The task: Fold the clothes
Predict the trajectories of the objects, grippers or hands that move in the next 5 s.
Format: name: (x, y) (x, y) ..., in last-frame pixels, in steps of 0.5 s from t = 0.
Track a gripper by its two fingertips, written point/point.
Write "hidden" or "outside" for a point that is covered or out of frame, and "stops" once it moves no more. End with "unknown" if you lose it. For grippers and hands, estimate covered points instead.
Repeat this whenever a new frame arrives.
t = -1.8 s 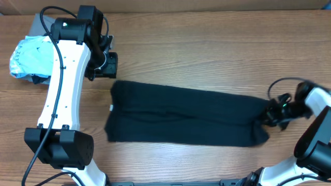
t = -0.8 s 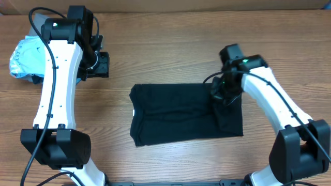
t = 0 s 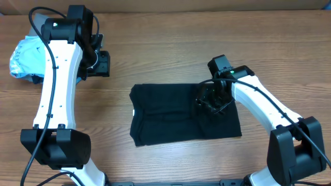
black shirt: (186, 112) (186, 112) (186, 112) (186, 112) (187, 112) (184, 118) (180, 121) (180, 119) (180, 117) stops
robot's left gripper: (93, 77)/(108, 76) (96, 74)/(106, 73) (96, 76)/(110, 75) (128, 108)/(140, 106) (139, 115)/(154, 112) (152, 126)/(152, 126) (127, 105)/(127, 105) (170, 99)/(170, 99) (188, 117)/(194, 117) (153, 96)/(166, 97) (154, 102)/(164, 103)
robot's right gripper: (196, 105)/(209, 112) (224, 114)/(226, 115) (195, 125)/(196, 125) (212, 104)/(213, 105) (212, 104)/(213, 105) (212, 105)/(213, 105) (213, 105)/(214, 106) (213, 105)/(214, 106) (212, 106)/(216, 107) (211, 106)/(220, 109) (211, 108)/(221, 112)

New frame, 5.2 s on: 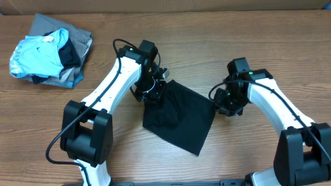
black shirt: (180, 116) (180, 116) (186, 128) (184, 129) (184, 127) (184, 126) (198, 120) (206, 118) (210, 117) stops
robot's left gripper: (162, 104)/(163, 104) (158, 105)/(168, 106) (191, 135)/(191, 135) (173, 136)/(180, 139) (165, 117)/(175, 119) (157, 112)/(170, 115) (165, 110)/(181, 115) (170, 114)/(184, 119) (170, 113)/(184, 117) (169, 112)/(183, 116) (183, 119)/(204, 119)
robot's right gripper: (213, 110)/(218, 112) (210, 118)/(213, 119) (209, 118)/(212, 119) (206, 120)/(215, 124) (198, 101)/(209, 106) (197, 104)/(197, 104) (229, 95)/(229, 95) (230, 98)/(241, 105) (200, 122)/(214, 131) (201, 120)/(212, 128) (222, 101)/(233, 112)

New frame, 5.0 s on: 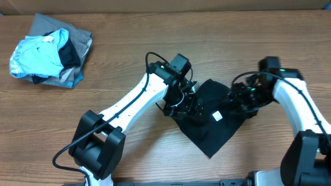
robot's left gripper: (183, 119)/(204, 119) (193, 130)/(203, 128) (206, 119)/(207, 119) (188, 140)/(204, 141) (188, 116)/(197, 116) (188, 148)/(190, 148) (175, 106)/(192, 106) (178, 114)/(192, 116) (181, 121)/(187, 122) stops
robot's right gripper: (222, 101)/(233, 112) (225, 99)/(236, 110) (225, 99)/(236, 109) (225, 102)/(236, 112) (224, 104)/(236, 114) (224, 103)/(236, 113) (217, 116)/(220, 117) (217, 127)/(226, 134) (194, 132)/(201, 137) (210, 132)/(217, 135) (219, 113)/(222, 114)

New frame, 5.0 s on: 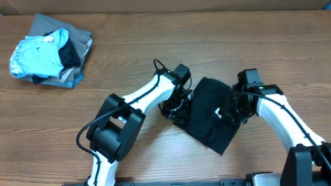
black shirt: (212, 115) (213, 118) (213, 118) (215, 120) (164, 68) (88, 28) (51, 53) (44, 57) stops
robot's left gripper: (182, 123)/(187, 123) (172, 112)/(185, 112) (182, 97)/(200, 99) (205, 114)/(209, 114) (179, 95)/(180, 95) (79, 24)/(80, 24) (5, 68)/(21, 47) (31, 62)/(66, 54) (57, 99)/(99, 103) stops
robot's right gripper: (219, 113)/(222, 114) (222, 124)/(222, 125) (222, 124)/(223, 125) (223, 125)/(224, 125) (236, 109)/(238, 110) (237, 114)/(239, 115) (238, 117)/(239, 118) (239, 102)/(245, 104) (229, 96)/(251, 95) (229, 89)/(255, 80) (218, 116)/(244, 98)

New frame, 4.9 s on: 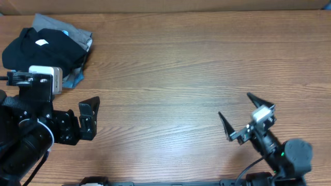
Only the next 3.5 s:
robot's left gripper: (57, 98)/(98, 101) (57, 98)/(98, 101) (57, 98)/(98, 101) (59, 99)/(100, 102) (72, 83)/(110, 91) (91, 105)/(121, 111) (96, 107)/(124, 113) (96, 107)/(124, 113)
robot's right gripper: (219, 113)/(246, 95) (214, 119)/(238, 103) stops

